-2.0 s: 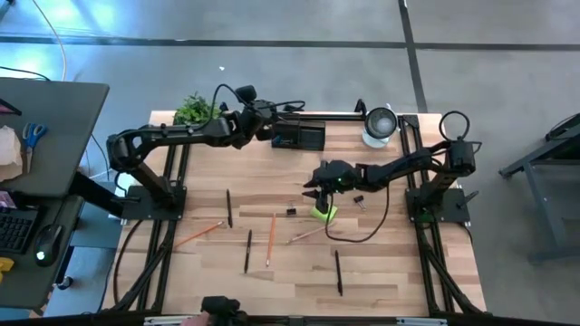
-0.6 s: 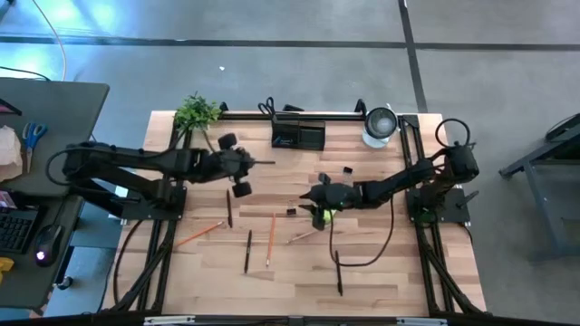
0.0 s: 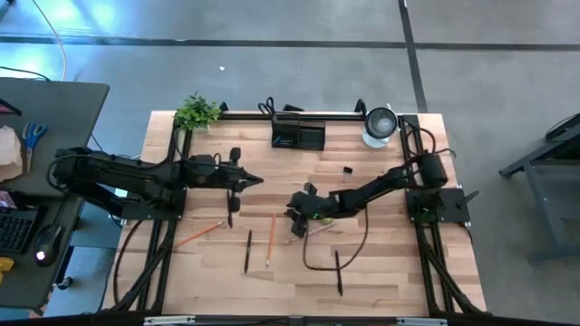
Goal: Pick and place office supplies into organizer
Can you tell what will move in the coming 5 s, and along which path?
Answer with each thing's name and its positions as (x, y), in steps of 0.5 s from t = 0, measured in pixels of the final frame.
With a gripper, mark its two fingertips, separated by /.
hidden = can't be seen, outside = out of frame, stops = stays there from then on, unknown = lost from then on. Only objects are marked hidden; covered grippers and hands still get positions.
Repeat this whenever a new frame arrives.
robot's left gripper: (264, 180)/(264, 180) (263, 176)/(263, 176) (259, 199)/(259, 199) (251, 199)/(250, 199) (246, 202)/(246, 202) stops
robot's right gripper: (284, 213)/(286, 206) (283, 205)/(289, 198) (284, 213)/(295, 207) (287, 208)/(298, 202) (289, 212)/(300, 206) (292, 221)/(303, 215) (292, 223)/(302, 216) (295, 222)/(302, 217) (291, 197)/(296, 192) (284, 141)/(289, 135) (287, 134)/(292, 128)

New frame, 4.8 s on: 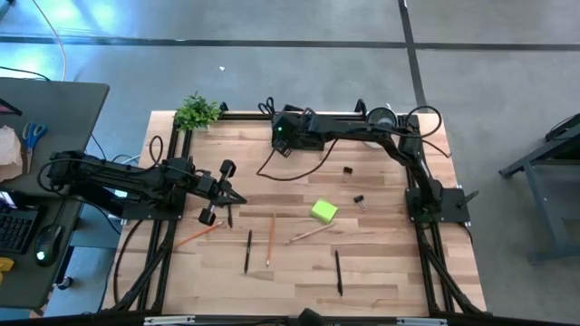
robot's right gripper: (288, 134)/(293, 128) (286, 134)/(293, 126) (310, 155)/(316, 145) (324, 157)/(331, 148) (331, 168)/(341, 163) (343, 171)/(354, 171) (343, 168)/(353, 168) (344, 167)/(354, 167) (344, 166)/(354, 167) (344, 170)/(354, 171) (341, 171)/(349, 170)

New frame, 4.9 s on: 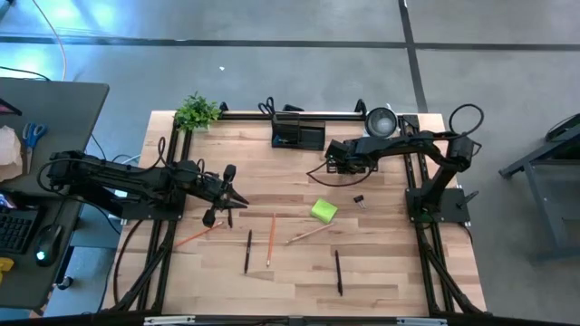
robot's right gripper: (343, 171)/(350, 170) (297, 143)/(303, 141) (279, 128)/(285, 124) (276, 129)/(281, 125) (278, 133)/(281, 126) (277, 134)/(280, 126) (283, 142)/(289, 131) (295, 152)/(302, 141) (295, 151)/(303, 142) (293, 150)/(301, 139) (313, 177)/(319, 163)

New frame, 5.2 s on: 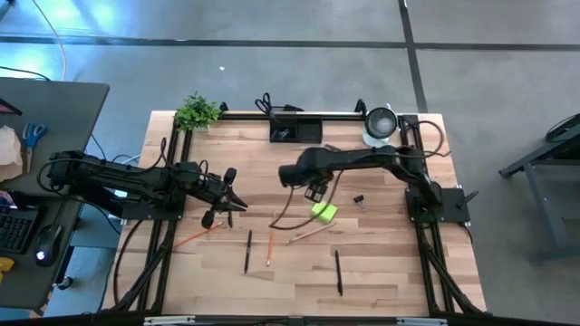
robot's right gripper: (325, 180)/(331, 167) (346, 195)/(358, 187) (352, 202)/(364, 195) (352, 200)/(364, 193) (354, 200)/(365, 194) (350, 200)/(356, 197) (302, 157)/(308, 153) (277, 127)/(282, 121) (278, 123)/(282, 117) (278, 128)/(284, 120) (269, 139)/(274, 131)

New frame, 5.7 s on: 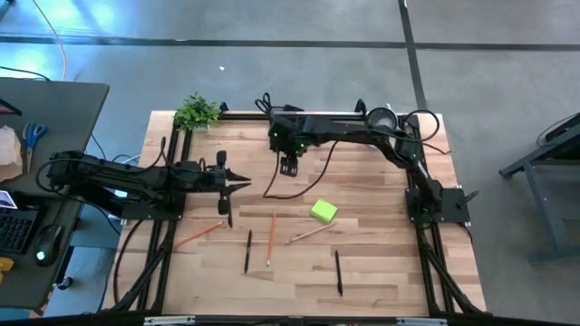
black pen: (229, 208) (229, 208) (229, 208) (229, 208) hidden hidden hidden hidden hidden hidden (273, 195)
robot's left gripper: (251, 181)/(251, 183) (250, 181)/(251, 184) (249, 185)/(250, 187) (238, 188)/(239, 189) (237, 189)/(239, 190) (232, 203)/(234, 204) (224, 201)/(226, 202) (225, 198)/(228, 199) (226, 199)/(234, 202) (230, 201)/(231, 201) (257, 197)/(257, 198)
robot's right gripper: (284, 163)/(286, 153) (299, 173)/(302, 162) (304, 158)/(308, 146) (302, 181)/(304, 169) (302, 162)/(306, 149) (303, 172)/(305, 160) (306, 189)/(306, 177) (311, 196)/(310, 184) stops

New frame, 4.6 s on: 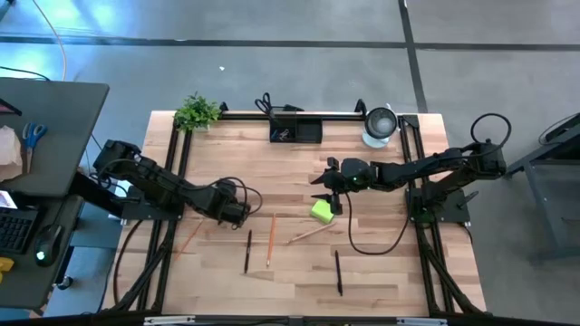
black pen: hidden (273, 195) (276, 195) (271, 205) (279, 207) (284, 215) (288, 214) (293, 214) (293, 175) (293, 137) (293, 106)
robot's left gripper: (230, 200)/(232, 201) (266, 195)/(266, 196) (278, 193)/(278, 193) (276, 210)/(276, 210) (286, 214)/(285, 215) (290, 223)/(290, 223) (296, 222)/(295, 223) (298, 219)/(298, 219) (298, 220)/(298, 221) (292, 212)/(292, 213) (291, 218)/(291, 218)
robot's right gripper: (311, 197)/(311, 185) (307, 193)/(306, 181) (301, 205)/(298, 192) (297, 182)/(298, 171) (287, 191)/(285, 185) (283, 201)/(280, 195) (281, 205)/(278, 200) (284, 212)/(281, 207) (282, 203)/(282, 203) (282, 150)/(282, 149) (285, 103)/(286, 101)

